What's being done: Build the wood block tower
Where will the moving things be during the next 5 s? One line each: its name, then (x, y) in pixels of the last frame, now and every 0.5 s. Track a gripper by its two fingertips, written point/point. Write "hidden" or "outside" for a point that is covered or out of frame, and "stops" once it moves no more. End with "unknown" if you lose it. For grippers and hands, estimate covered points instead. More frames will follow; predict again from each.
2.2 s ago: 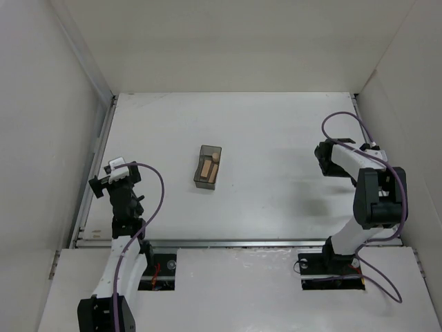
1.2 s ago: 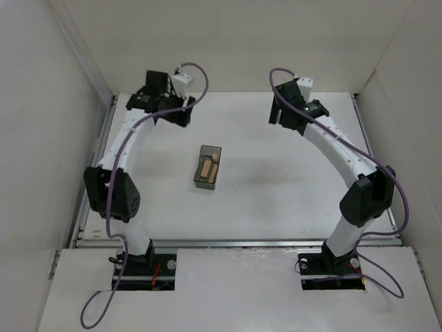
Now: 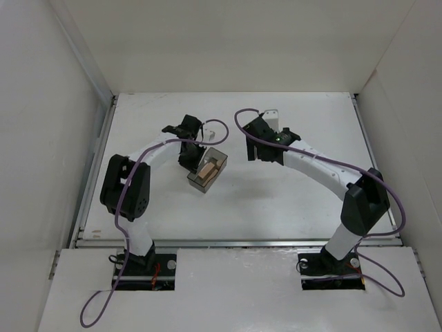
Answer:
dark translucent plastic bin: (208, 169) (202, 149) (201, 145) (203, 150) (204, 151) (206, 151) (209, 151) (208, 150) (195, 148) (181, 151) (177, 151)
long wooden block: (207, 170) hidden hidden (202, 150) (202, 150) (203, 151) (210, 157) (215, 163) stops
narrow wooden block: (211, 177) hidden hidden (204, 154) (204, 154) (206, 155) (217, 159) (232, 167) (241, 172) stops
small rounded wooden block: (219, 163) hidden hidden (213, 144) (213, 144) (215, 144) (224, 149) (231, 153) (230, 154) (230, 154) hidden
robot's left gripper: (194, 172)/(196, 172) (189, 143)/(191, 144) (195, 143)/(205, 156) (191, 128)/(212, 141) (194, 139)/(211, 148) (197, 143)/(206, 148) (205, 143)/(213, 150) (203, 142)/(211, 148) (175, 144)/(184, 143) (170, 157)/(175, 153) (163, 156)/(171, 151)
robot's right gripper: (258, 153)/(282, 152) (266, 149)/(291, 150) (270, 154)/(295, 156) (264, 162)/(289, 162) (259, 162)/(284, 160) (259, 162)/(283, 160) (264, 161)/(288, 160) (267, 162)/(292, 162) (247, 160)/(271, 160) (212, 148)/(233, 152) (210, 159)/(228, 162)

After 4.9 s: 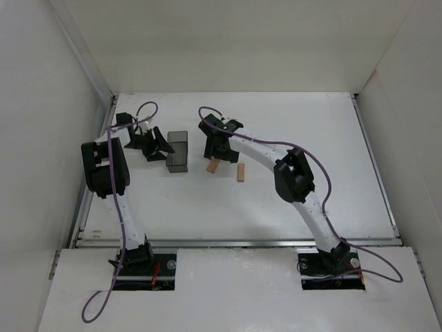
long wooden block: (215, 163) (215, 163) (222, 168) (227, 177) (226, 184) (225, 188) stops
narrow wooden block: (241, 172) (241, 172) (241, 172) (241, 172) (242, 172) (242, 172) (242, 172) (242, 172) (241, 168) (238, 149) (231, 158)
robot's left gripper: (166, 158)/(173, 152) (152, 151)/(163, 148) (149, 148)/(161, 146) (146, 141)/(158, 139) (145, 141)/(157, 140) (145, 141)/(157, 140) (142, 139)/(154, 138) (144, 132)/(158, 132) (149, 129)/(162, 130) (189, 113)/(197, 129) (225, 142)/(224, 161)
robot's right gripper: (212, 158)/(231, 161) (206, 165)/(221, 165) (215, 168)/(221, 166) (231, 184)/(232, 177) (229, 192)/(228, 185) (228, 193)/(227, 180) (234, 134)/(245, 127) (238, 170)/(249, 167) (239, 175)/(244, 173) (234, 150)/(238, 144) (228, 162)/(230, 156)

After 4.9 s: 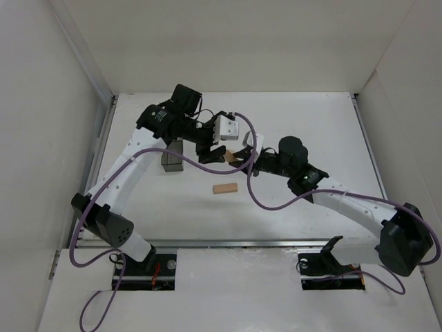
narrow wooden block: (231, 158) (231, 158) (231, 159) (231, 160) (229, 170) (227, 179) (225, 182) (223, 182) (224, 183) stops
robot's left gripper: (226, 140)/(225, 160) (228, 145)/(226, 161) (228, 151)/(228, 160) (225, 155)/(226, 162) (222, 171)/(225, 176) (225, 177)/(227, 183) (224, 175)/(227, 181) (223, 177)/(225, 183) (223, 178)/(225, 184) (225, 179)/(227, 185) (225, 179)/(227, 187)
robot's right gripper: (228, 162)/(230, 156) (227, 163)/(229, 156) (228, 162)/(230, 155) (231, 175)/(240, 150) (255, 189)/(266, 163) (262, 194)/(274, 169) (264, 193)/(276, 168) (264, 192)/(277, 167) stops

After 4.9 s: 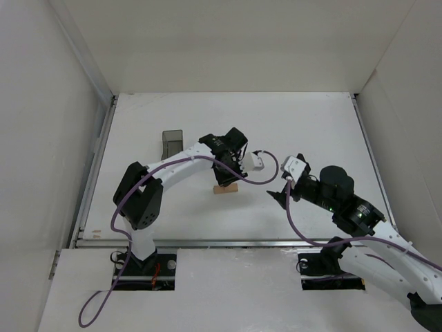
small rounded wooden block: hidden hidden hidden hidden (230, 154) (231, 154) hidden (236, 147) (236, 147) (236, 147) (240, 145)
robot's left gripper: (225, 180)/(227, 186) (224, 175)/(227, 188) (222, 154)/(229, 168) (172, 144)/(186, 149) (168, 142)/(182, 146) (169, 142)/(183, 146) (171, 143)/(184, 147) (174, 145)/(187, 149) stops
robot's right gripper: (266, 190)/(279, 166) (266, 189)/(280, 165) (266, 145)/(291, 132) (218, 122)/(238, 121) (221, 144)/(238, 147) (230, 155)/(238, 156) (231, 154)/(237, 153) (228, 134)/(245, 141) (230, 143)/(243, 151) (235, 145)/(241, 148) (237, 144)/(244, 145)

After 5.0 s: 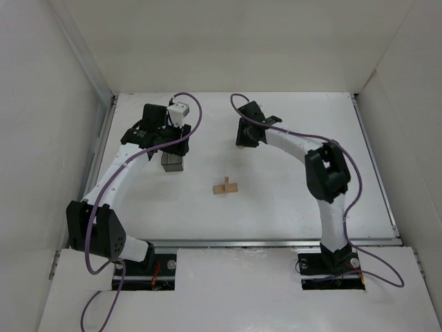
small rounded wooden block: (240, 145) (240, 149) (239, 153) (237, 154) (236, 154) (234, 156) (227, 165) (226, 178) stops
robot's left gripper: (175, 145)/(188, 149) (193, 119)/(207, 133) (227, 146)/(237, 164) (234, 147)/(239, 154) (235, 150)/(239, 155) (234, 151)/(238, 156) (227, 159)/(231, 165) (227, 172)/(231, 178) stops
robot's right gripper: (238, 143)/(244, 144) (237, 153)/(241, 146) (234, 158)/(237, 150) (232, 159)/(235, 151) (231, 158)/(234, 150) (229, 161)/(235, 147) (242, 173)/(254, 147) (256, 191)/(268, 166) (257, 192)/(269, 167) (259, 191)/(272, 166) (260, 190)/(273, 166)

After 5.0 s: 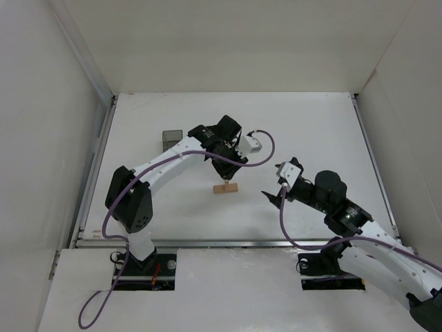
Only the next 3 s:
robot's left gripper: (228, 172)/(231, 178) (228, 173)/(231, 179) (227, 172)/(232, 180) (227, 167)/(235, 180) (155, 111)/(179, 114) (108, 124)/(132, 117) (110, 123)/(134, 116)
robot's right gripper: (260, 190)/(273, 166) (261, 190)/(274, 166) (261, 190)/(274, 166) (261, 189)/(275, 165) (305, 143)/(333, 148) (313, 128)/(339, 135) (316, 127)/(342, 135)

